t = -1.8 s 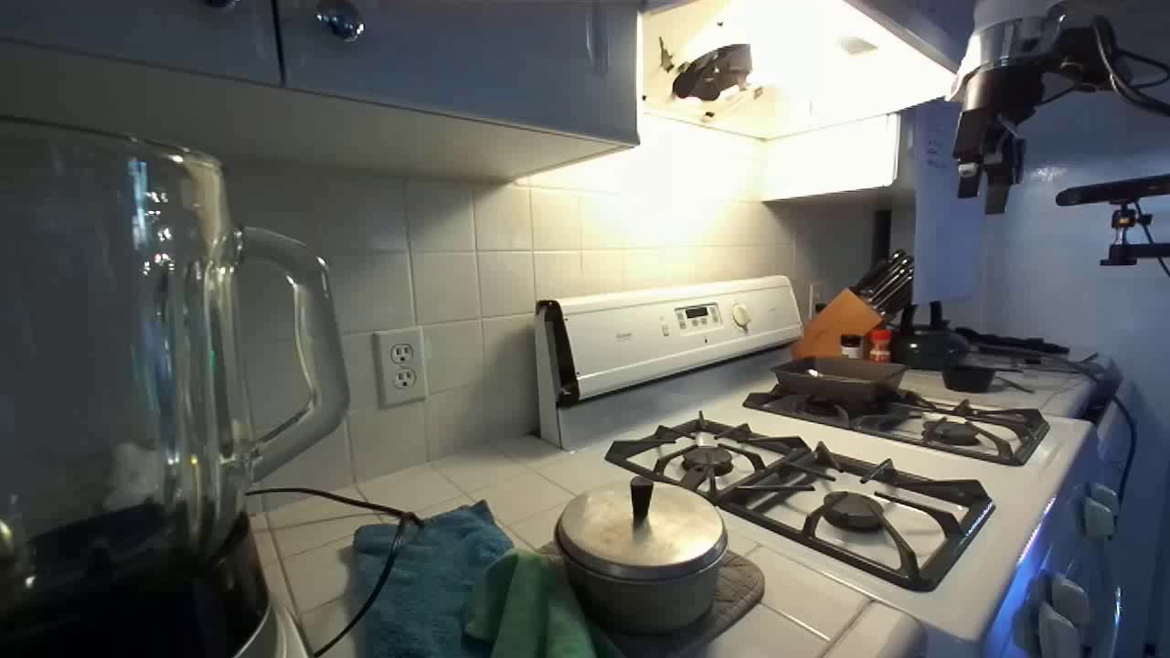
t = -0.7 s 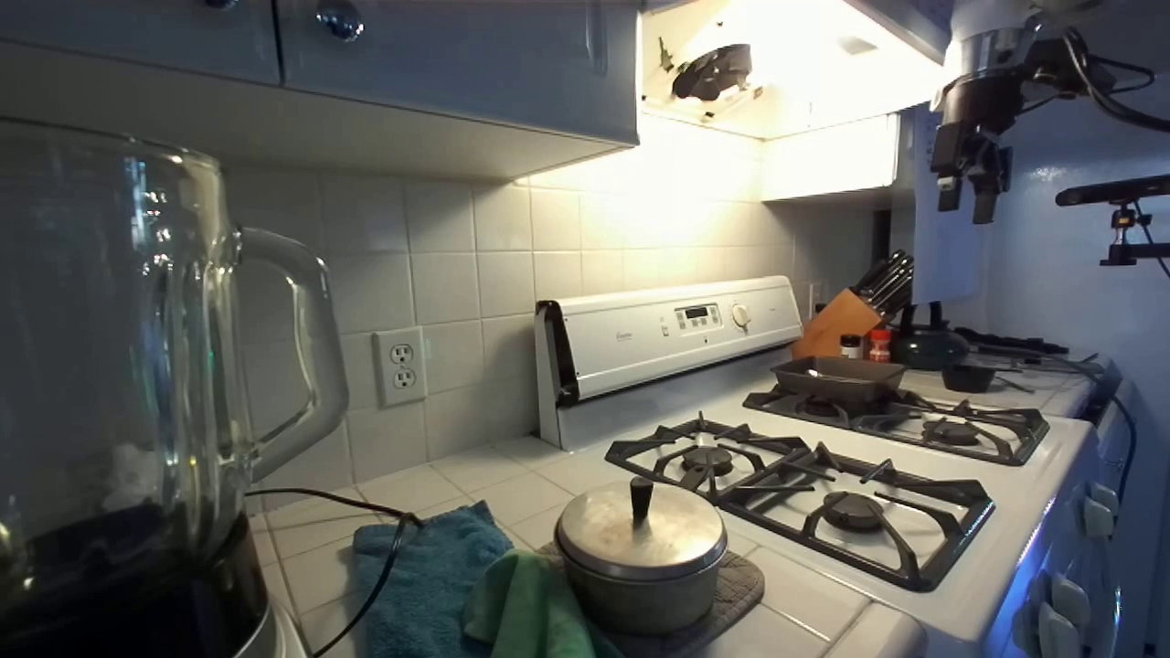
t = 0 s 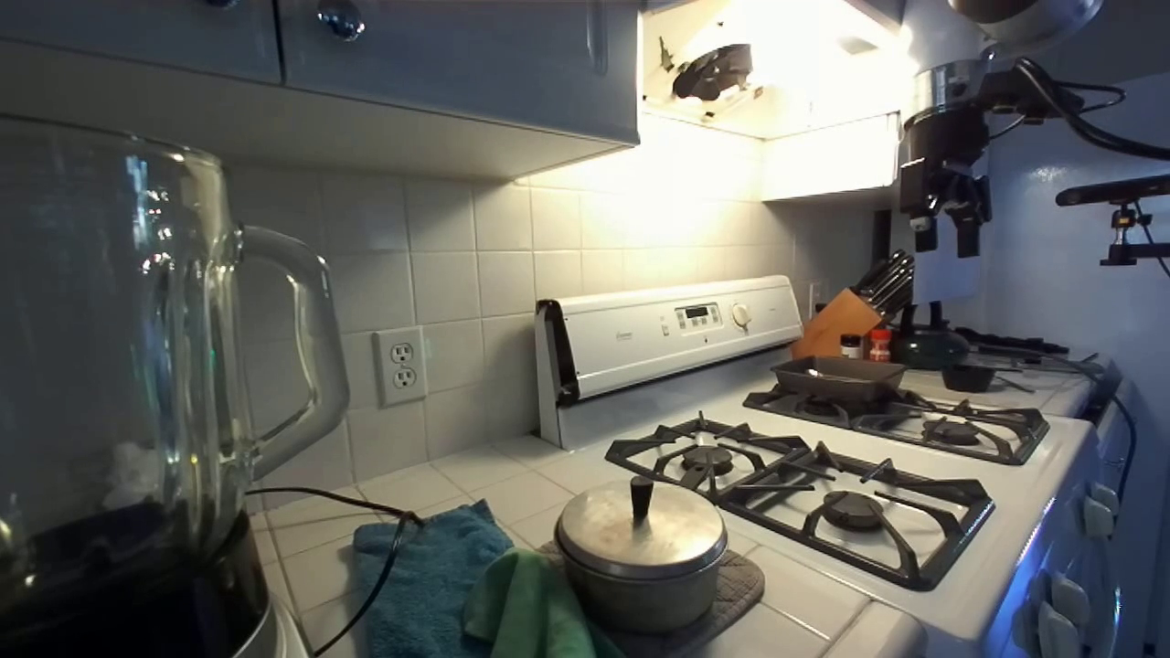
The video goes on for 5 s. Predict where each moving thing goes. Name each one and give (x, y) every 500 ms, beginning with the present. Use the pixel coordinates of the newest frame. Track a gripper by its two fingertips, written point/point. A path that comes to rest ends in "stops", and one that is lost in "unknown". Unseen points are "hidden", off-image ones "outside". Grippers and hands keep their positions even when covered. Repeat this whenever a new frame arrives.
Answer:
gripper: (969, 258)/(928, 254) (1010, 288)/(963, 282) (990, 315)/(933, 308) (939, 342)/(881, 340) (887, 356)/(836, 363) (887, 356)/(836, 363) (874, 355)/(815, 366) (820, 398)/(760, 415) (752, 433)/(693, 457) (707, 462)/(649, 495) (661, 470)/(604, 502)

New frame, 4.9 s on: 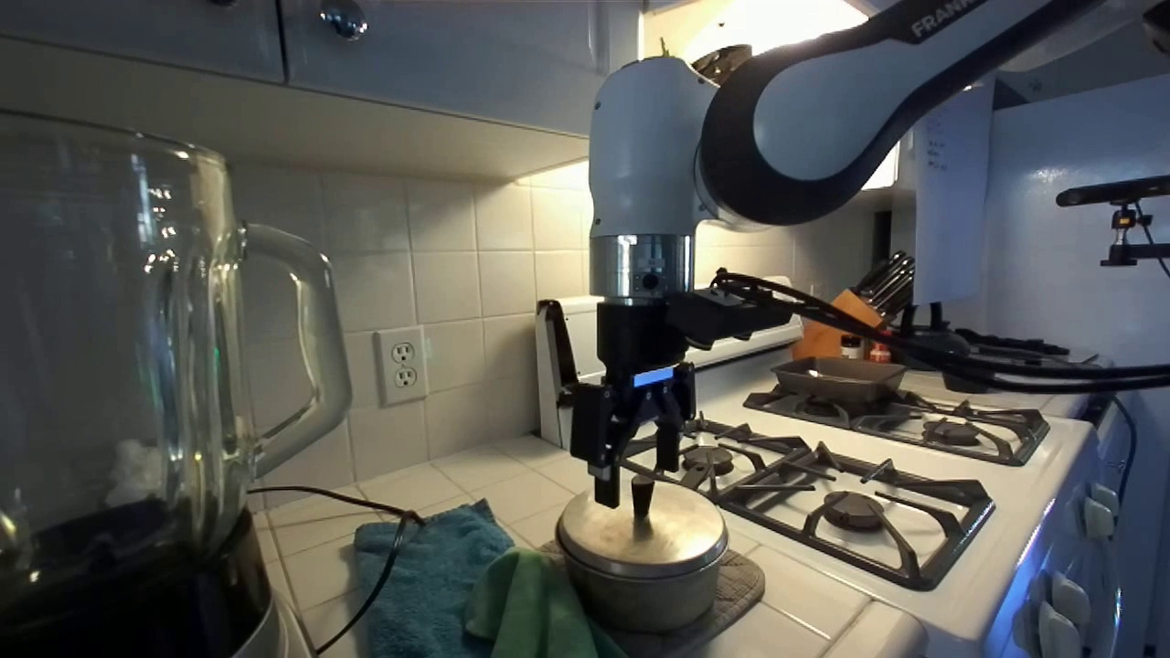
metal lid with black knob: (642, 526) (642, 526) (642, 526) (642, 526) (637, 524) (620, 513) (603, 503) (580, 528) (544, 533) (538, 547) (563, 575)
gripper: (666, 470)/(609, 502) (635, 483)/(593, 507) (625, 472)/(584, 493) (648, 464)/(596, 496) (654, 484)/(624, 506) (642, 484)/(628, 494) (616, 461)/(601, 471) (584, 483)/(569, 494) (549, 489)/(533, 502) (540, 492)/(525, 506) (546, 519)/(531, 536)

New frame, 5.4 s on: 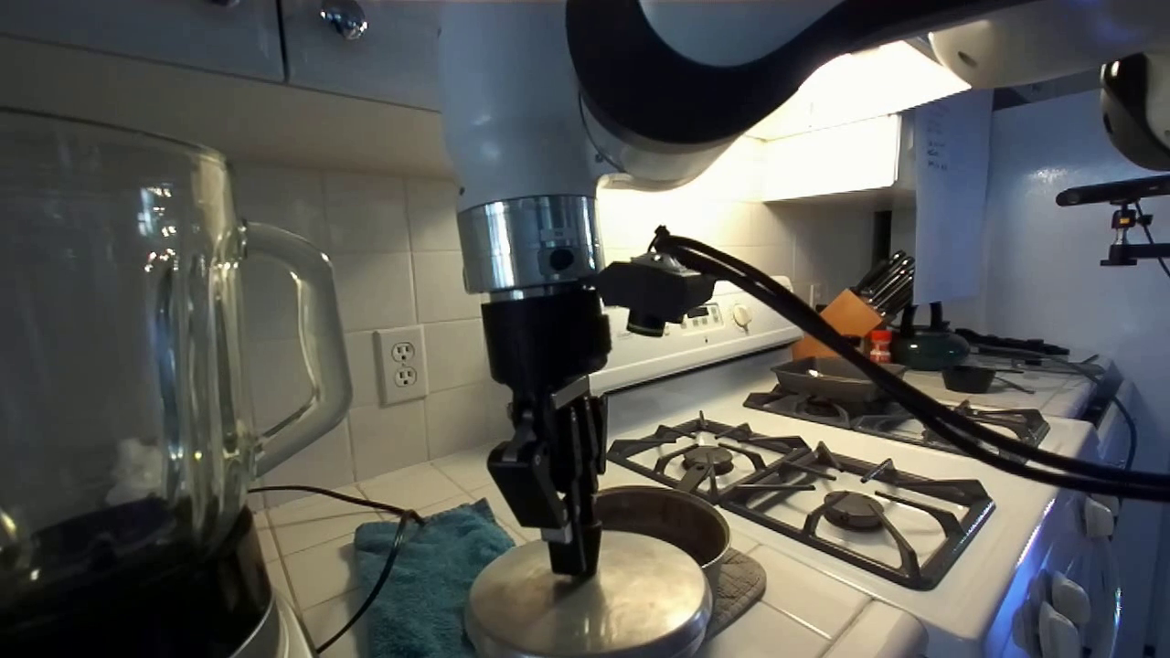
metal lid with black knob: (589, 600) (623, 632) (606, 646) (574, 650) (554, 651) (546, 652) (541, 653) (554, 653) stops
gripper: (582, 546)/(569, 565) (612, 592)/(600, 614) (598, 625)/(585, 648) (565, 640)/outside (538, 653)/outside (536, 656)/outside outside (549, 650)/outside (530, 590)/outside (531, 455)/(459, 487) (605, 401)/(542, 418)

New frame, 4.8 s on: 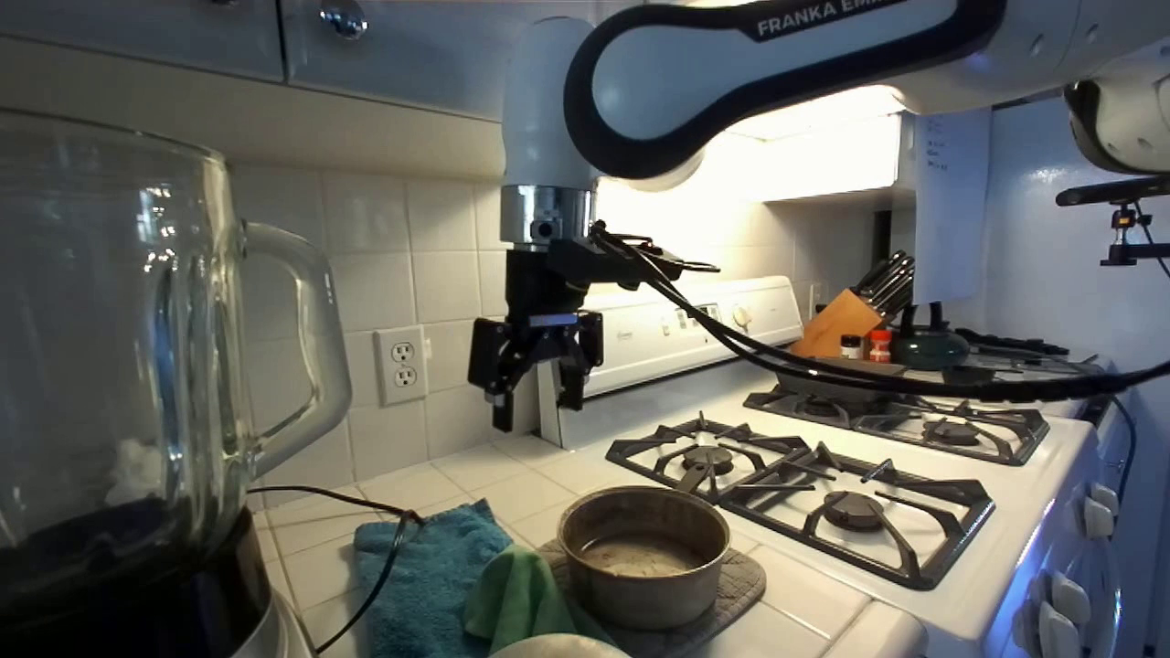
small metal pot: (643, 557) (643, 557) (643, 557) (643, 557) (643, 557) (643, 557) (643, 557) (643, 552) (643, 546) (640, 532) (638, 520)
grey quilted pot holder: (653, 590) (653, 590) (653, 590) (653, 590) (653, 590) (653, 590) (653, 590) (654, 587) (654, 583) (651, 565) (649, 550)
gripper: (570, 409)/(504, 429) (652, 413)/(590, 432) (708, 426)/(643, 444) (713, 460)/(642, 470) (738, 495)/(668, 506) (752, 502)/(682, 514) (741, 514)/(695, 523) (727, 530)/(718, 532) (712, 514)/(706, 515) (711, 501)/(705, 502) (705, 493)/(699, 494)

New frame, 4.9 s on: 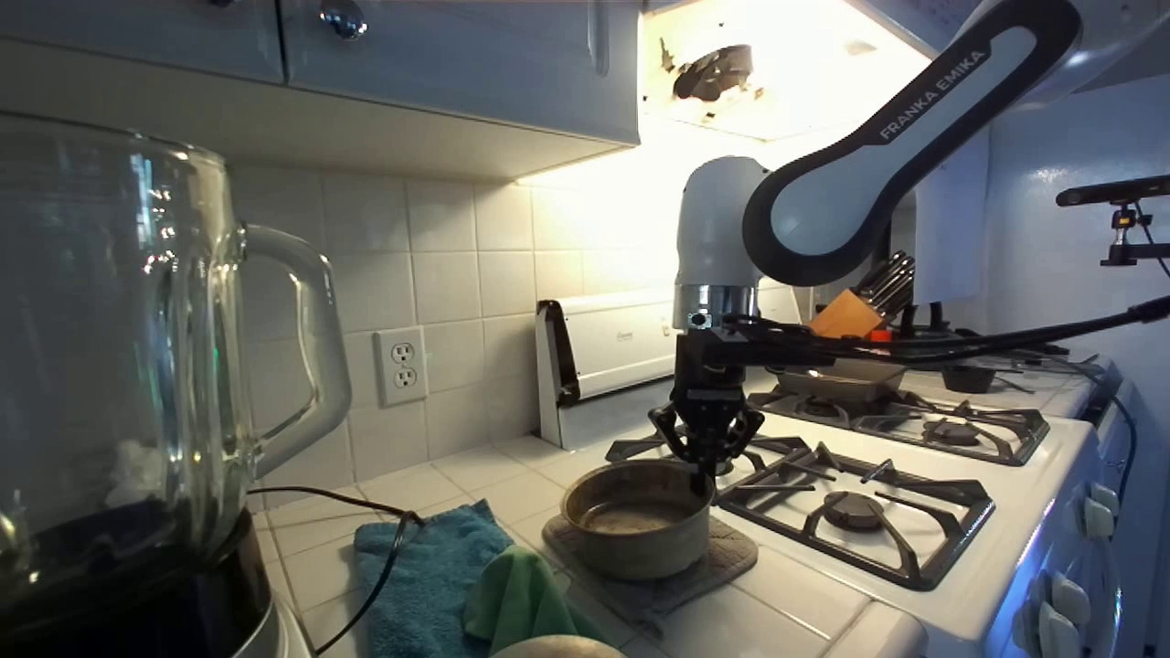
small metal pot: (638, 519) (640, 525) (640, 525) (641, 526) (642, 528) (626, 510) (630, 484) (680, 462) (729, 445) (766, 449) (801, 456)
gripper: (705, 493)/(699, 493) (719, 498)/(691, 500) (738, 509)/(683, 515) (720, 520)/(703, 522) (711, 517)/(706, 518) (692, 504)/(686, 504) (692, 482)/(687, 482) (745, 465)/(740, 464) (791, 453)/(786, 452) (838, 459)/(833, 457) (880, 470)/(874, 469)

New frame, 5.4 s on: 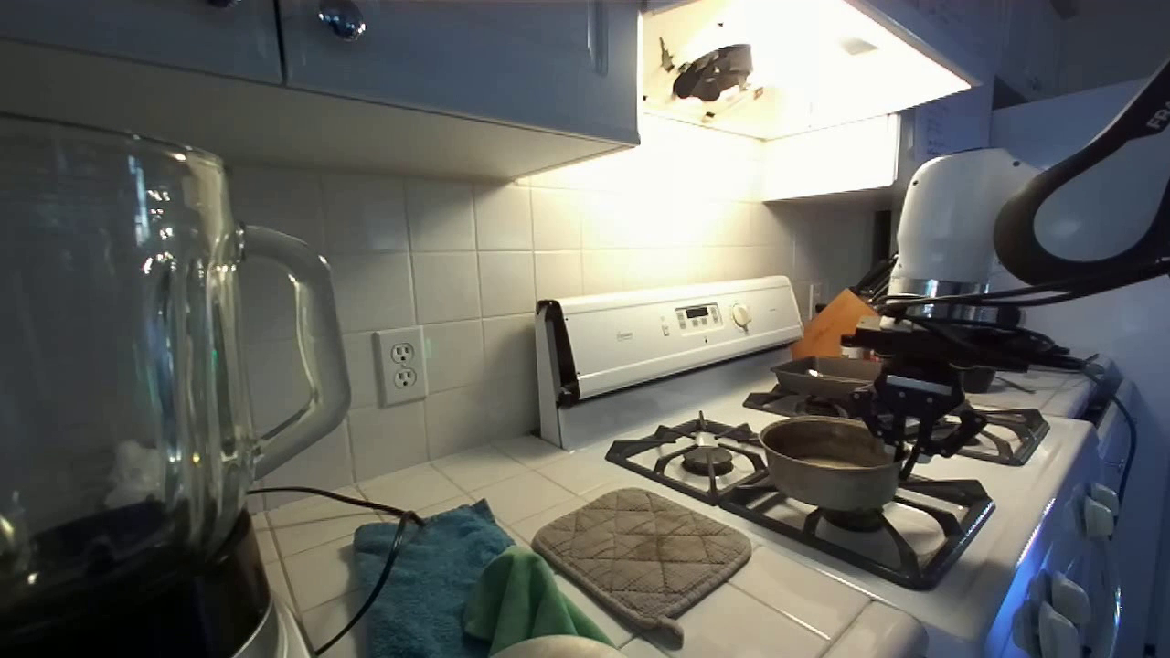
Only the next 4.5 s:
gripper: (903, 479)/(897, 477) (916, 485)/(910, 483) (927, 483)/(896, 474) (937, 456)/(860, 432) (921, 419)/(834, 399) (859, 403)/(782, 391) (803, 448)/(741, 450) (790, 477)/(742, 494) (767, 502)/(723, 521) (746, 506)/(702, 524)

